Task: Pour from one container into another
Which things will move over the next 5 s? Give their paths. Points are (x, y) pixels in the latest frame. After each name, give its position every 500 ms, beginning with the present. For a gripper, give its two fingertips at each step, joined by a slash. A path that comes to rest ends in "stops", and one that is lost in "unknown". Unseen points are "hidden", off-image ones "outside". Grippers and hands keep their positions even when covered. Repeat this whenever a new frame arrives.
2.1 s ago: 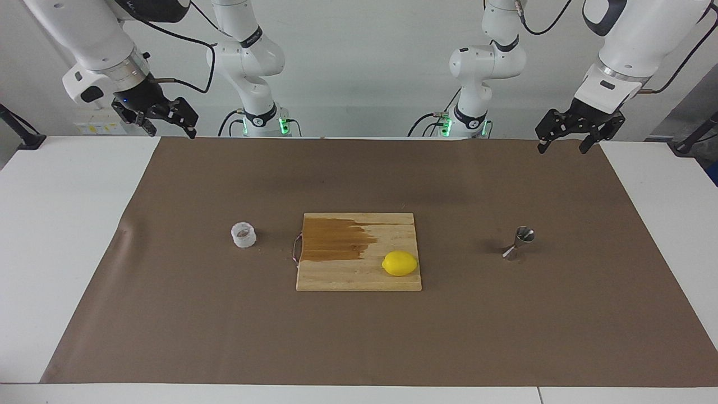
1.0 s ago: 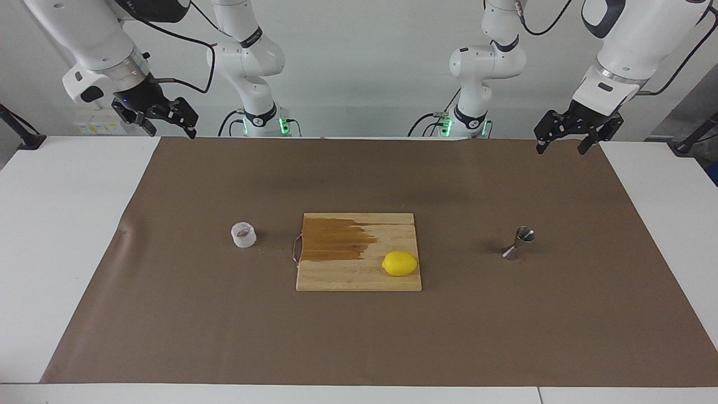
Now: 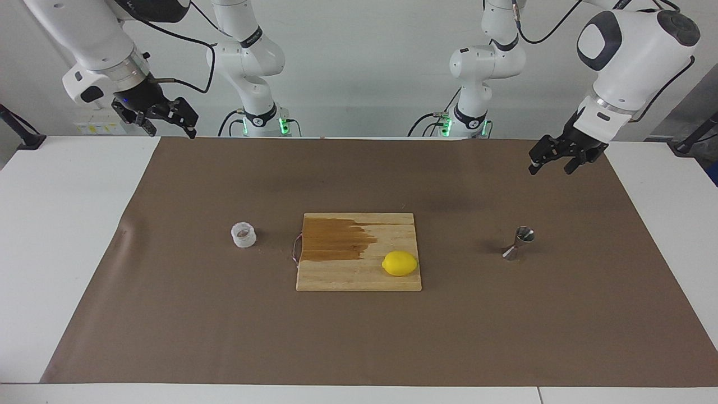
robot's left gripper: (534, 172)/(567, 171) (523, 195)/(542, 183) (521, 208)/(527, 187) (528, 229)/(528, 206) (526, 228)/(526, 204) (523, 232)/(522, 207) (525, 239)/(522, 214) (524, 244)/(520, 219) (523, 248)/(519, 221) stops

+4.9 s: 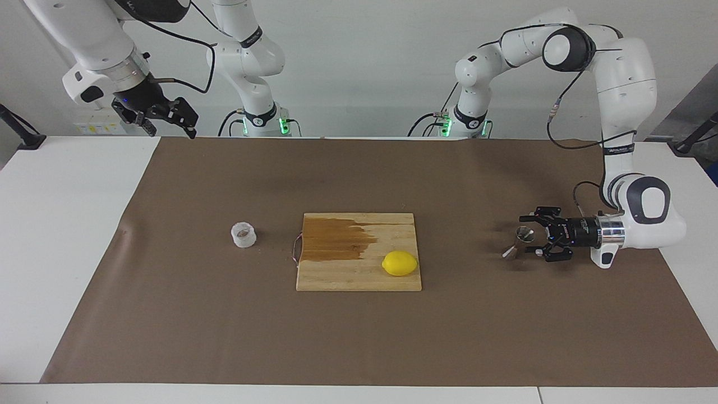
metal jigger: (517, 242) (517, 242) (517, 242) (516, 242) (506, 241) (481, 237) (446, 233) (408, 228) (372, 229) (353, 232) (346, 231)
robot's left gripper: (527, 249)/(521, 221) (526, 249)/(521, 223) (523, 245)/(519, 227) (521, 244)/(517, 229) (515, 243)/(512, 228) (485, 238)/(485, 222) (447, 233)/(448, 217) (406, 232)/(405, 214) (375, 236)/(370, 219) (351, 236)/(344, 220) (344, 235)/(336, 220)

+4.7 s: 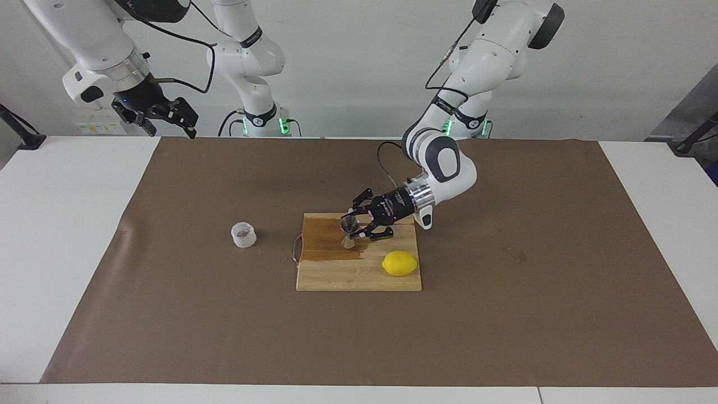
robot's left gripper: (351, 238)/(343, 222) (341, 234)/(334, 220) (340, 234)/(332, 219) (343, 235)/(335, 221) (345, 236)/(335, 218) (348, 237)/(335, 212) (349, 222)/(336, 197) (364, 220)/(355, 200) (371, 215)/(373, 199) (380, 205)/(394, 194) (402, 200)/(427, 194)
robot's right gripper: (155, 133)/(192, 135) (155, 133)/(192, 135) (155, 133)/(192, 135) (155, 133)/(192, 135) (155, 133)/(192, 135) (155, 133)/(192, 135) (154, 134)/(191, 135) (148, 166)/(187, 152) (160, 201)/(188, 176) (193, 235)/(208, 206) (221, 248)/(230, 220)

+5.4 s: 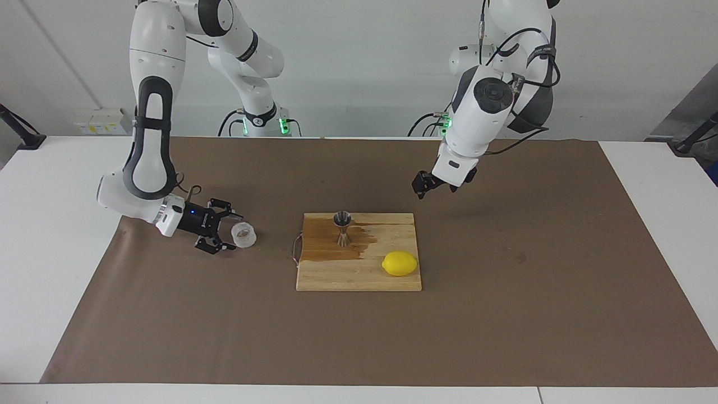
small translucent white cup: (243, 235) (243, 235) (244, 235) (246, 235) (268, 230) (302, 221) (317, 215) (321, 211) stops
robot's left gripper: (421, 196)/(451, 190) (453, 170)/(488, 166) (513, 163)/(549, 162) (538, 162)/(575, 162) (537, 161)/(573, 162) (542, 156)/(580, 156) (542, 159)/(581, 160) (539, 157)/(576, 159) stops
robot's right gripper: (235, 248)/(242, 221) (250, 251)/(255, 224) (250, 249)/(255, 226) (248, 250)/(252, 236) (270, 244)/(277, 229) (303, 237)/(309, 222) (313, 231)/(318, 217) (312, 227)/(316, 214) (315, 225)/(319, 213) stops

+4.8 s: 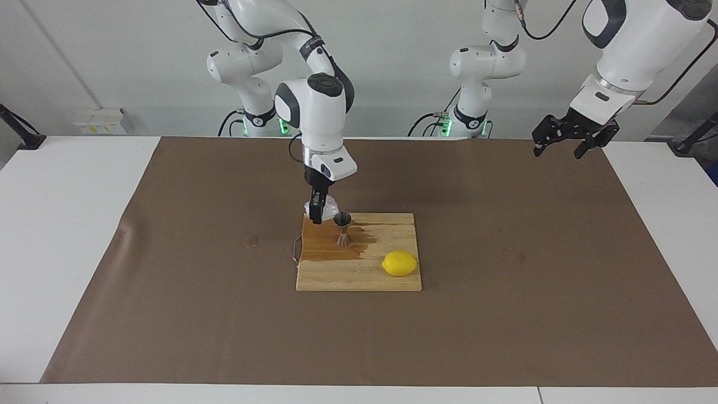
small translucent white cup: (322, 209) (322, 209) (322, 209) (323, 209) (319, 209) (289, 214) (249, 224) (244, 230) (247, 233) stops
robot's right gripper: (317, 224)/(321, 212) (317, 224)/(320, 212) (317, 224)/(321, 212) (320, 223)/(323, 211) (317, 226)/(320, 213) (287, 233)/(291, 218) (247, 240)/(251, 226) (249, 243)/(253, 230) (252, 250)/(257, 229) (241, 237)/(252, 210) (229, 222)/(252, 201)

